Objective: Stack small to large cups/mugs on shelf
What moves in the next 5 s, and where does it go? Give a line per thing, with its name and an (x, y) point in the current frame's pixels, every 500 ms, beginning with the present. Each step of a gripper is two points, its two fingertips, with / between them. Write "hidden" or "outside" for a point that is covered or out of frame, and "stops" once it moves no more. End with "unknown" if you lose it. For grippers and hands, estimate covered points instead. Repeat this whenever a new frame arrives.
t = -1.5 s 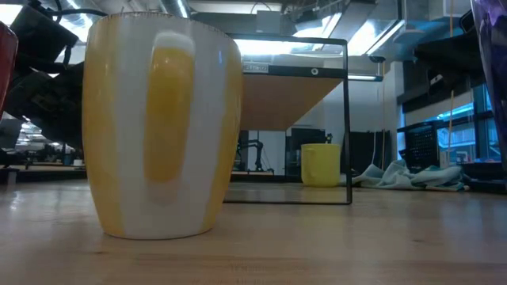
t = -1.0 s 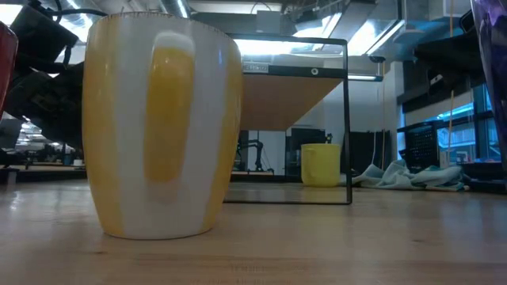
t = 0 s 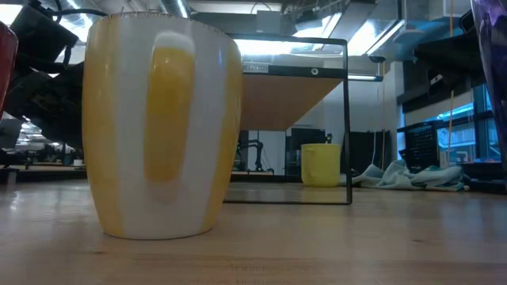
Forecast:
left gripper: (93, 152)/(119, 142) (93, 152)/(119, 142) (93, 152)/(119, 142) (91, 153)/(118, 144) (87, 155)/(117, 146) (60, 167)/(111, 160) (43, 172)/(104, 166) (32, 175)/(100, 170) (47, 170)/(105, 165) (62, 165)/(109, 161) (74, 158)/(113, 154)

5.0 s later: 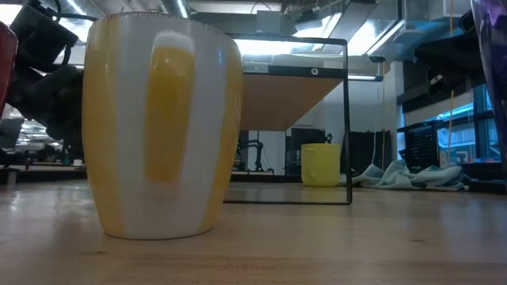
left gripper: (74, 158)/(113, 154) (89, 128)/(121, 124) (92, 120)/(123, 116) (92, 117)/(124, 113) (98, 99)/(131, 95) (112, 58)/(148, 57) (118, 39)/(155, 39) (117, 46)/(154, 44) (111, 72)/(148, 64) (113, 68)/(149, 59) (120, 45)/(154, 40)

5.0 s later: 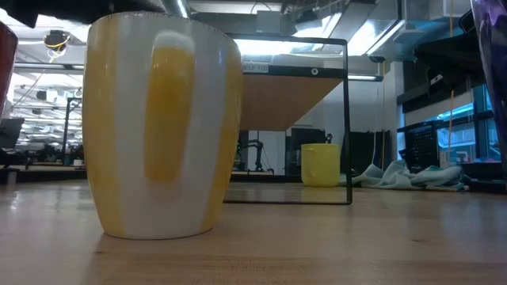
left gripper: (120, 45)/(154, 40) (118, 22)/(141, 16) (113, 11)/(133, 6) outside outside outside outside outside outside (2, 38)/(16, 25) (1, 44)/(13, 52)

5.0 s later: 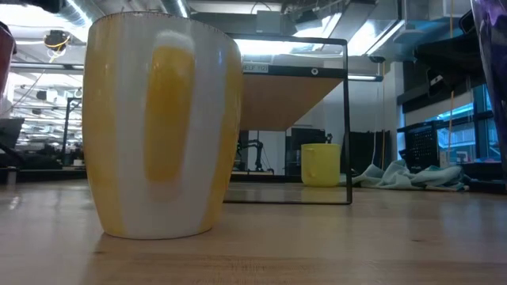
red mug with white handle: (4, 60) (11, 81) (18, 103) (26, 108) (32, 89) (33, 83) (31, 82) (49, 56) (109, 21) (163, 22) (193, 26)
left gripper: (1, 44)/(13, 52) (9, 49)/(30, 52) (18, 54)/(47, 52) (33, 61)/(70, 59) (40, 41)/(73, 38) (40, 35)/(72, 32) (38, 32)/(70, 29) (35, 28)/(67, 26) outside outside outside

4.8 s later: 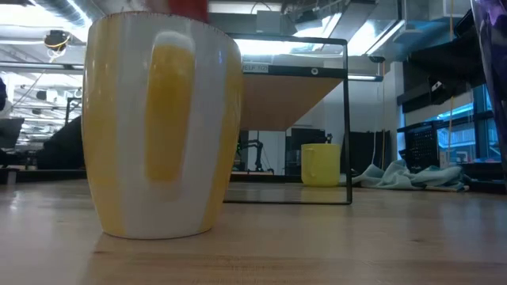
red mug with white handle: (177, 23) (217, 31) (238, 51) (238, 53) (227, 40) (241, 36) (242, 37) (243, 40) (245, 43) (248, 45) (250, 46)
left gripper: outside (190, 16)/(204, 10) (214, 42)/(229, 36) (214, 43)/(229, 38) (201, 29)/(216, 23) (212, 26)/(227, 17) (213, 28)/(228, 19) (214, 30)/(229, 22) (215, 31)/(230, 25) (215, 32)/(233, 27) (214, 33)/(236, 28)
right gripper: (409, 54)/(414, 60) (413, 51)/(417, 58) (429, 40)/(434, 48) stops

